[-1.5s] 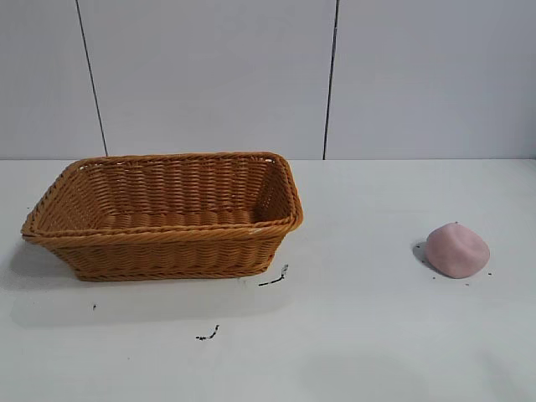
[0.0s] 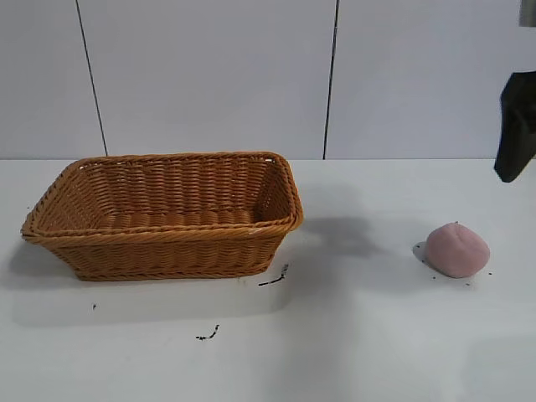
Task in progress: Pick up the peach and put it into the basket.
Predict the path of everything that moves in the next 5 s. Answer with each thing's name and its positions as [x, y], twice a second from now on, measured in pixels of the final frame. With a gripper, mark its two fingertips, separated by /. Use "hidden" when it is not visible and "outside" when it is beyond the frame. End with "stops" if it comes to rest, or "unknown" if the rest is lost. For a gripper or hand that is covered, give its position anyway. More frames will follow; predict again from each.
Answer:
pink peach: [457, 250] [457, 250] [457, 250] [459, 246] [446, 198] [409, 86] [264, 103] [190, 193] [180, 222] [171, 221] [171, 221]
black robot gripper: [506, 182]/[534, 182] [453, 208]/[519, 208] [421, 240]/[499, 240] [430, 253]/[481, 249] [431, 207]/[457, 198] [394, 95]/[421, 86] [250, 112]/[276, 103] [177, 201]/[204, 187] [166, 194]/[232, 176] [251, 132]/[317, 126] [338, 117]/[410, 115]

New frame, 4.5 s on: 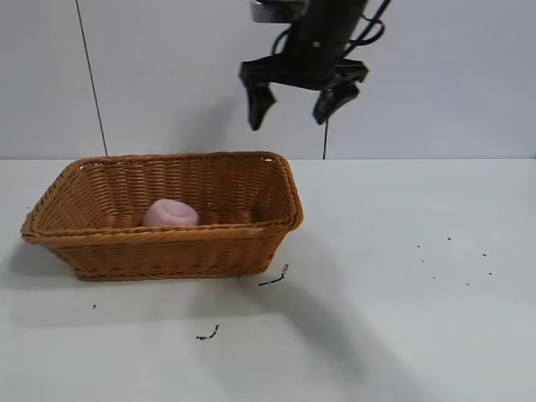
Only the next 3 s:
black robot gripper: [255, 130]/[320, 124] [342, 116]/[413, 115] [429, 102]/[507, 105] outside outside outside outside

